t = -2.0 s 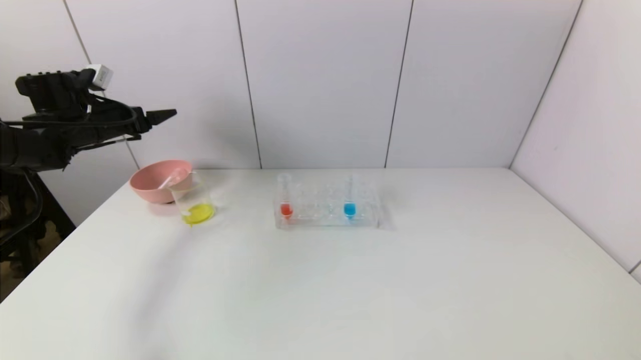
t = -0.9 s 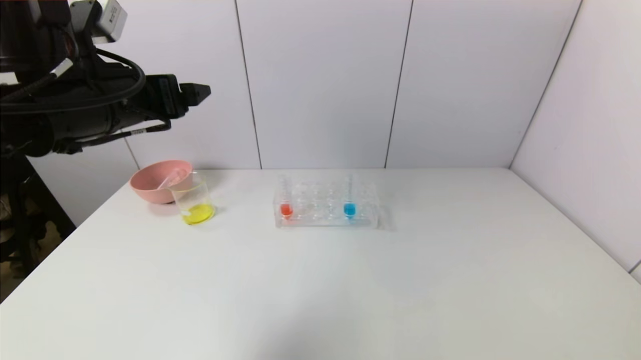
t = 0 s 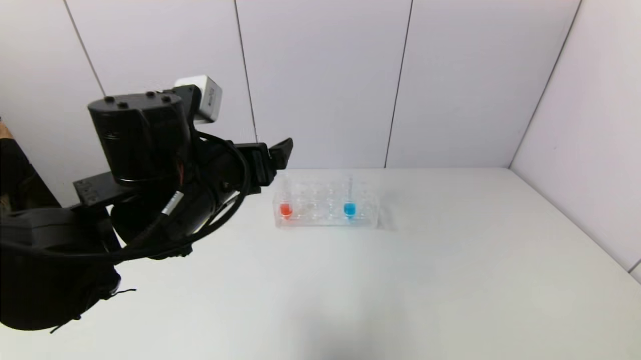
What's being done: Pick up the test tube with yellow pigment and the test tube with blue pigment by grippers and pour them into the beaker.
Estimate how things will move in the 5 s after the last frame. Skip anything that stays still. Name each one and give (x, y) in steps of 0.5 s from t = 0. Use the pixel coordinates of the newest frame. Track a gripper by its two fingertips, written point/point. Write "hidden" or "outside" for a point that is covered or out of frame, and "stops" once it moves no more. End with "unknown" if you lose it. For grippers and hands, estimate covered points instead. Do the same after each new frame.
robot's left gripper: (231, 145)/(286, 142) (271, 173)/(325, 173) (299, 192)/(349, 193) (317, 194)/(365, 195) (325, 189)/(369, 190) (320, 182)/(361, 183) (323, 182)/(363, 183) (331, 185)/(357, 186) (340, 186)/(349, 186) (340, 184)/(349, 185) (340, 177)/(350, 177)

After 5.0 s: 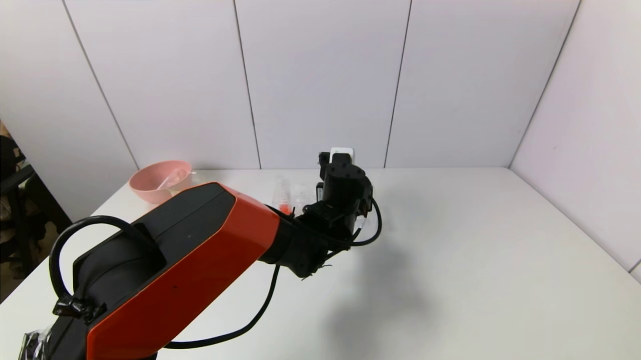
test tube with blue pigment: hidden hidden hidden hidden hidden (172, 125) (142, 124) (102, 126) (97, 124) (118, 121) (130, 136)
robot's left gripper: (340, 177)/(350, 177) (346, 167)/(356, 167) (350, 152)/(360, 153) (310, 125)/(321, 125) (235, 111)/(246, 112) (167, 116)/(178, 116) (137, 117)/(148, 117) (95, 119)/(106, 119) (93, 116)/(103, 115) (113, 114)/(122, 114) (136, 129)/(141, 132)

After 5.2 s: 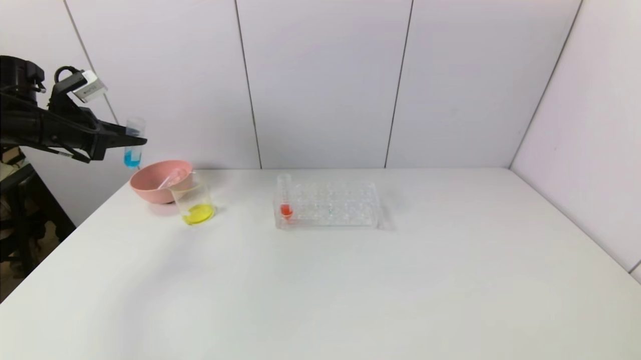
test tube with blue pigment: (134, 142) (137, 160) (137, 164) (139, 163) (141, 162) (144, 161) (148, 161) (151, 161) (156, 162) (157, 165) (157, 168)
robot's left gripper: (136, 135)/(141, 140) (142, 154)/(145, 161) (140, 159)/(142, 167) (147, 157)/(148, 165) (149, 155)/(150, 164) (151, 155)/(151, 164) (152, 156)/(153, 165) (158, 157)/(158, 166) (163, 157)/(162, 166) (162, 161)/(161, 170) (160, 164)/(158, 173)

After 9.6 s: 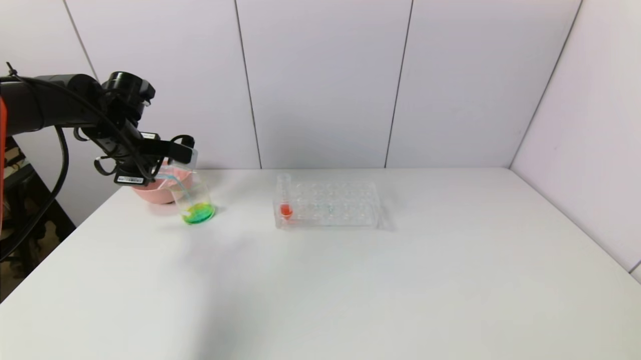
test tube with blue pigment: (165, 174) (165, 173) (164, 172) (161, 170) (145, 157) (130, 137) (123, 128) (138, 141) (146, 151) (147, 155) (158, 165)
robot's left gripper: (155, 168)/(153, 177) (155, 166)/(152, 175) (153, 164)/(151, 173) (153, 164)/(150, 173) (151, 153)/(152, 161) (133, 126)/(141, 130) (118, 117)/(126, 116) (137, 135)/(145, 133) (144, 142)/(152, 141) (145, 147)/(153, 145) (141, 148)/(158, 145)

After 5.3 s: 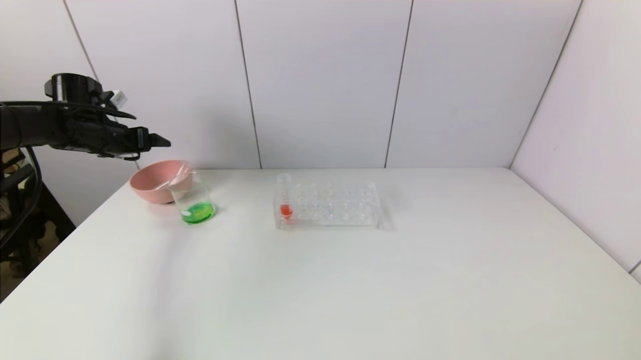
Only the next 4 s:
robot's left gripper: (134, 149)/(166, 144) (124, 133)/(162, 127) (84, 64)/(134, 58) outside outside outside outside outside outside

